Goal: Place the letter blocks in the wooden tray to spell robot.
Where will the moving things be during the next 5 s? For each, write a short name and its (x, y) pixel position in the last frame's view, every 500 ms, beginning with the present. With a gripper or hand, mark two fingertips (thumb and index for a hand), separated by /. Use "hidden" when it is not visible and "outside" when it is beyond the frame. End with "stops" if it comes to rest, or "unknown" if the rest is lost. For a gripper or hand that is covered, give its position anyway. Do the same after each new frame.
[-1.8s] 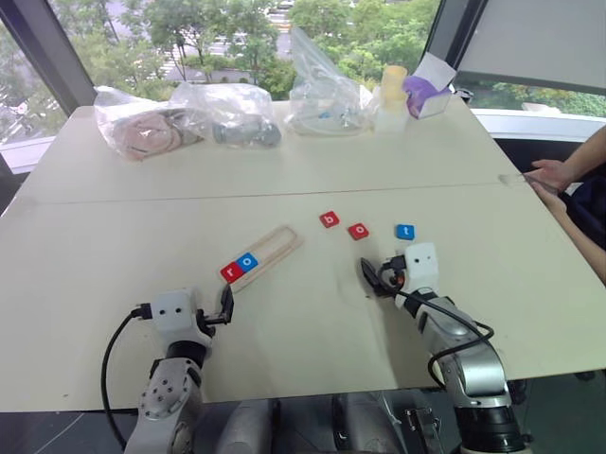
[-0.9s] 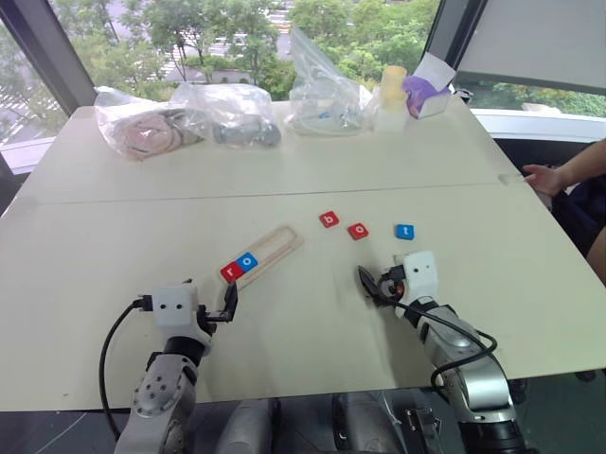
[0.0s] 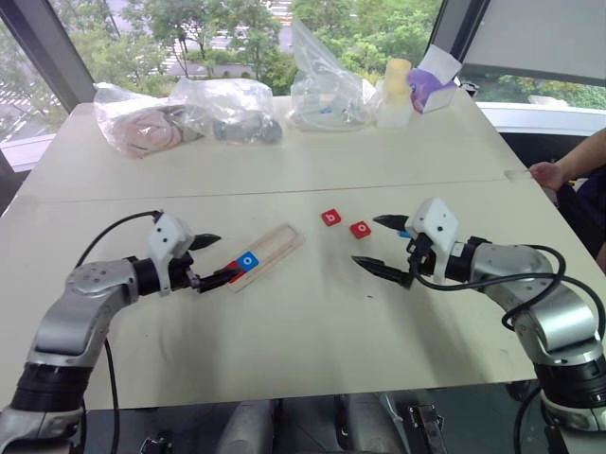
wooden tray: (260, 257) (261, 257) (260, 257) (259, 257) (259, 258) (263, 262) (290, 296) (306, 320) (300, 322) (294, 323) (294, 323)
red letter r block: (233, 271) (234, 271) (233, 271) (233, 272) (233, 273) (237, 273) (257, 299) (269, 319) (264, 321) (259, 322) (259, 322)
blue letter o block: (248, 261) (249, 261) (248, 261) (247, 262) (248, 263) (256, 263) (281, 294) (295, 316) (290, 318) (284, 319) (284, 319)
left gripper: (222, 237)/(241, 270) (230, 243)/(249, 274) (237, 249)/(255, 278) (240, 252)/(257, 282) (239, 254)/(258, 284) (240, 258)/(257, 287) (262, 284)/(271, 320) (278, 300)/(281, 343) (259, 303)/(263, 349) (233, 301)/(242, 347) (228, 283)/(244, 326)
right gripper: (351, 256)/(372, 219) (347, 256)/(369, 219) (344, 257)/(366, 219) (343, 258)/(365, 220) (342, 260)/(364, 222) (341, 262)/(364, 223) (343, 260)/(364, 221) (340, 256)/(361, 218) (328, 239)/(347, 210) (311, 225)/(325, 204) (303, 225)/(311, 208)
human hand on the left: (529, 168)/(535, 180) (531, 170)/(537, 181) (530, 170)/(536, 180) (528, 169)/(534, 180) (526, 170)/(532, 180) (526, 170)/(531, 181) (533, 174)/(540, 184) (538, 177)/(545, 187) (527, 173)/(535, 182) (517, 168)/(526, 177) (517, 166)/(525, 176)

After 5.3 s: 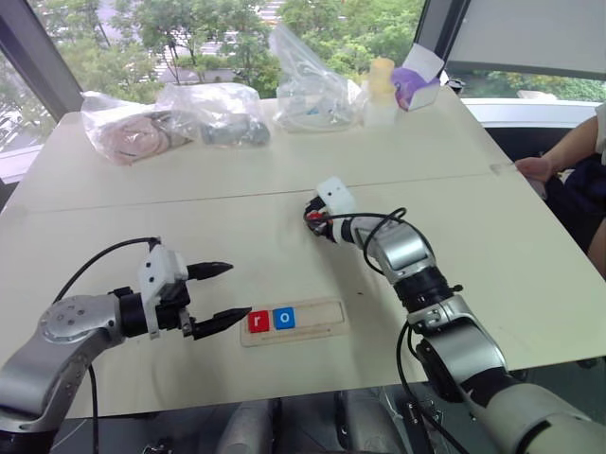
red letter b block: (315, 219) (391, 273) (399, 290) (401, 293) (401, 293) (401, 293) (370, 291) (339, 289) (323, 309) (311, 314) (311, 315)
left gripper: (234, 266)/(253, 308) (248, 267)/(264, 311) (251, 261)/(268, 303) (253, 259)/(270, 301) (248, 258)/(267, 299) (247, 255)/(268, 296) (247, 257)/(268, 297) (246, 258)/(268, 299) (250, 264)/(268, 306) stops
right gripper: (308, 224)/(310, 210) (383, 277)/(391, 261) (399, 295)/(401, 265) (409, 298)/(404, 256) (410, 299)/(398, 257) (406, 313)/(395, 271) (371, 307)/(363, 275) (335, 301)/(331, 279) (318, 320)/(316, 298) (305, 324)/(304, 303) (316, 276)/(330, 253)
human hand on the left: (515, 163)/(524, 175) (523, 166)/(529, 177) (523, 166)/(530, 177) stops

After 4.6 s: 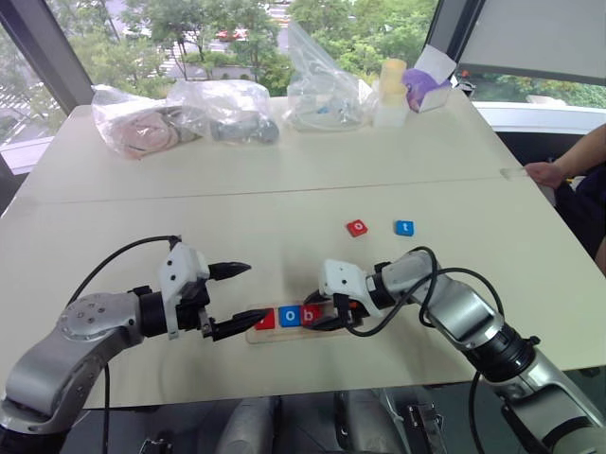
red letter o block: (357, 228) (358, 228) (357, 227) (371, 238) (391, 274) (399, 294) (399, 295) (384, 298) (342, 307) (338, 309) (335, 311)
left gripper: (252, 267)/(269, 311) (252, 265)/(271, 308) (254, 264)/(274, 306) (257, 263)/(277, 305) (260, 265)/(280, 306) (266, 260)/(286, 302) (273, 251)/(294, 293) (269, 258)/(290, 299) (260, 271)/(280, 313) stops
right gripper: (303, 326)/(303, 303) (319, 263)/(336, 240) (330, 231)/(350, 210) (351, 244)/(361, 227) (376, 274)/(387, 260) (391, 299)/(398, 278) (401, 313)/(398, 276) (388, 315)/(383, 281) (344, 320)/(342, 297) (340, 320)/(338, 290) (336, 321)/(334, 282)

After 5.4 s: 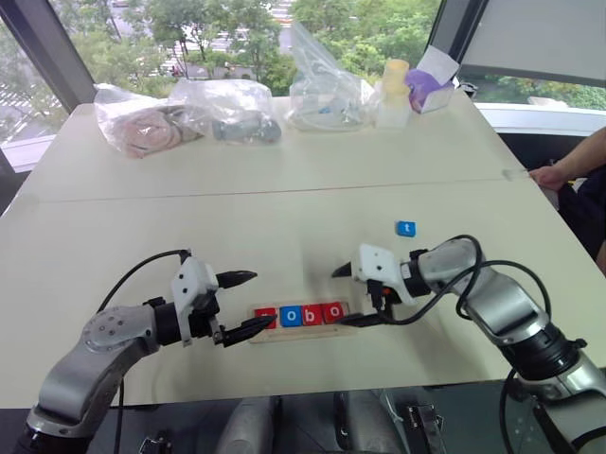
red letter b block: (312, 315) (312, 315) (308, 315) (302, 315) stops
red letter o block: (332, 312) (332, 312) (328, 313) (321, 314) stops
blue letter t block: (405, 229) (405, 229) (406, 229) (406, 229) (405, 228) (405, 227) (405, 235) (400, 279) (396, 294) stops
left gripper: (258, 274)/(277, 316) (260, 272)/(280, 314) (262, 270)/(281, 312) (264, 268)/(283, 310) (266, 265)/(287, 307) (267, 262)/(289, 303) (268, 262)/(288, 303) (271, 265)/(291, 306) (273, 261)/(293, 302) (272, 258)/(292, 298) (267, 257)/(288, 297)
right gripper: (333, 322)/(331, 276) (345, 305)/(345, 264) (339, 308)/(340, 266) (339, 302)/(342, 262) (367, 252)/(383, 225) (387, 224)/(407, 209) (395, 238)/(412, 228) (391, 282)/(407, 271) (390, 300)/(404, 276) (396, 311)/(404, 271) (394, 313)/(391, 275)

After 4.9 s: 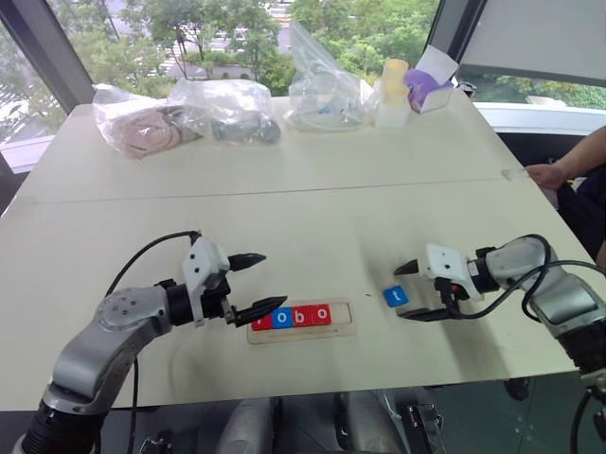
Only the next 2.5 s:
blue letter t block: (396, 297) (386, 292) (365, 302) (343, 312) stops
left gripper: (267, 256)/(288, 297) (266, 259)/(288, 299) (267, 263)/(288, 303) (267, 267)/(288, 307) (265, 271)/(285, 313) (263, 277)/(282, 320)
right gripper: (397, 315)/(393, 273) (384, 304)/(383, 282) (362, 313)/(360, 291) (339, 323)/(338, 300) (346, 315)/(345, 283) (355, 305)/(354, 262)

